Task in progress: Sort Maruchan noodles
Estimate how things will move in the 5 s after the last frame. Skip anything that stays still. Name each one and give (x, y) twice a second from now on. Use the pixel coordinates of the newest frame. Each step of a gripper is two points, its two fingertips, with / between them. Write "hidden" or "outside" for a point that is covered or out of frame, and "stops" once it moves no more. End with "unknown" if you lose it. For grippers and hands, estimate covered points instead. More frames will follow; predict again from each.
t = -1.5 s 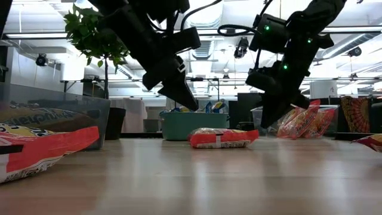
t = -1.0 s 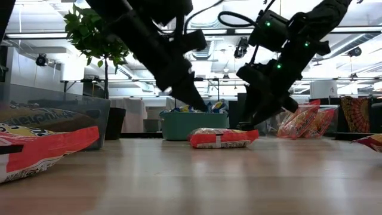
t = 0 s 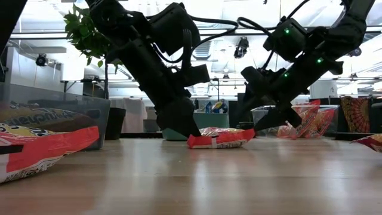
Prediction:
orange Maruchan ramen packet: (220, 138) (219, 137) (217, 136) (216, 135) (215, 133) (213, 132) (216, 118) (228, 97) (269, 72) (277, 99) (281, 117)
robot's left gripper: (199, 143)/(199, 144) (198, 144)/(198, 145) (199, 144)/(199, 145) (199, 143)/(200, 145) (200, 143)/(200, 144) (197, 138)/(197, 139) (185, 75)/(185, 76) (184, 71)/(184, 71) (185, 67)/(186, 67) (182, 72)/(182, 72) (181, 73)/(181, 72)
robot's right gripper: (235, 118)/(251, 130) (217, 125)/(231, 142) (203, 122)/(215, 140) (200, 125)/(212, 141) (201, 128)/(210, 139) (203, 127)/(204, 128) (205, 99)/(205, 99) (219, 71)/(219, 71) (274, 46)/(274, 46) (280, 74)/(280, 74) (289, 98)/(289, 98)

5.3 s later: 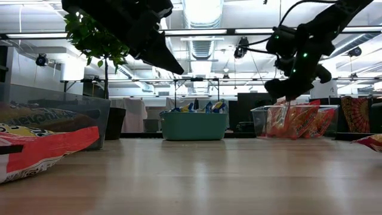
dark red Maruchan ramen packet: (372, 142) (372, 142) (372, 142) (372, 142) (337, 141) (275, 140) (254, 140) (241, 139) (241, 139) (241, 139) (238, 138)
robot's left gripper: (181, 72)/(182, 72) (182, 71)/(183, 70) (177, 67)/(178, 66) (175, 62)/(175, 60) (176, 59)/(177, 57) (184, 50)/(184, 49) (193, 79)/(194, 78) (201, 95)/(202, 95) (208, 121)/(209, 121) (211, 140)/(212, 141) (209, 143)/(210, 144)
robot's right gripper: (288, 100)/(291, 98) (278, 80)/(288, 80) (265, 23)/(266, 35) outside outside (254, 108)/(254, 108) (279, 88)/(280, 90) (299, 106)/(311, 114) (266, 109)/(281, 123) (243, 128)/(258, 143) (226, 125)/(238, 143)

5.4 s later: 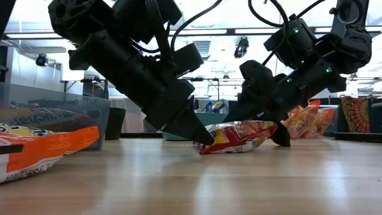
dark red Maruchan ramen packet: (235, 137) (223, 115) (211, 94) (169, 53) (116, 37) (66, 53) (37, 66) (27, 76) (25, 80) (28, 87) (36, 89)
robot's left gripper: (209, 143)/(210, 144) (208, 142)/(209, 143) (192, 78)/(192, 78) outside outside outside outside outside outside outside outside
robot's right gripper: (223, 127)/(231, 140) (226, 131)/(226, 131) (215, 80)/(215, 80) (181, 27)/(181, 27) (133, 16)/(133, 16) (84, 22)/(84, 23) (54, 35)/(54, 35) (40, 52)/(40, 52) (38, 56)/(38, 57) (41, 61)/(45, 65) (56, 61)/(73, 73)

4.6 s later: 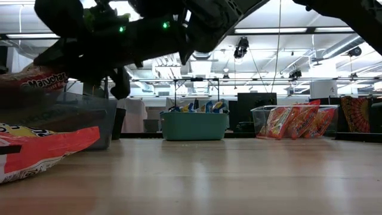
dark red Maruchan ramen packet: (29, 88) (38, 90) (40, 94) (41, 98) (45, 101) (45, 102) (45, 103) (45, 103) (46, 104) stops
robot's right gripper: (42, 59)/(49, 65) (67, 63)/(83, 74) (83, 34)/(92, 39) (63, 65)/(63, 65) (62, 82)/(62, 82) (41, 56)/(42, 56) (45, 61)/(45, 61) (6, 81)/(7, 81) (18, 57)/(18, 57) (39, 81)/(39, 81) (45, 38)/(46, 39)

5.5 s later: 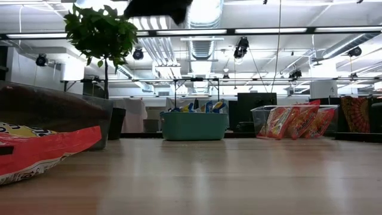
orange Maruchan ramen packet: (35, 150) (35, 150) (35, 150) (35, 150) (36, 151) (37, 152) (37, 152) (49, 162) (139, 152) (193, 146) (193, 146)
robot's left gripper: outside outside (6, 19)/outside outside outside (136, 140)/(127, 141) (80, 99)/(71, 97) (1, 156)/outside (202, 82)/(201, 84) (197, 61)/(195, 61) (205, 110)/(203, 111)
robot's right gripper: (124, 11)/(125, 11) outside outside outside outside outside outside outside outside (281, 68)/(281, 69) (298, 116)/(298, 116)

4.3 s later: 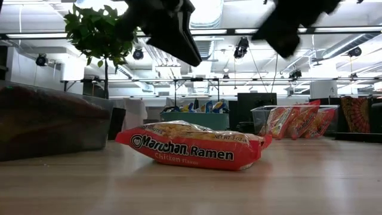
orange Maruchan ramen packet: (193, 146) (193, 146) (193, 146) (193, 146) (212, 140) (219, 138) (219, 138) (218, 138) (217, 137) (215, 136) (213, 134)
robot's left gripper: (199, 63)/(197, 64) (192, 100)/(190, 100) (215, 123)/(214, 124) (200, 102)/(198, 102) (197, 131)/(196, 133) (202, 110)/(201, 112) (194, 126)/(193, 127) (195, 133)/(194, 134) (188, 140)/(187, 141) (187, 145)/(187, 147) (189, 144)/(188, 146)
robot's right gripper: (250, 36)/(250, 36) (297, 108)/(297, 108) (287, 108)/(286, 108) (274, 105)/(274, 105) (266, 100)/(266, 101) (254, 110)/(254, 110) (248, 123)/(248, 123) (238, 121)/(240, 124) (231, 126)/(245, 141) (211, 122)/(223, 143) (193, 114)/(204, 136)

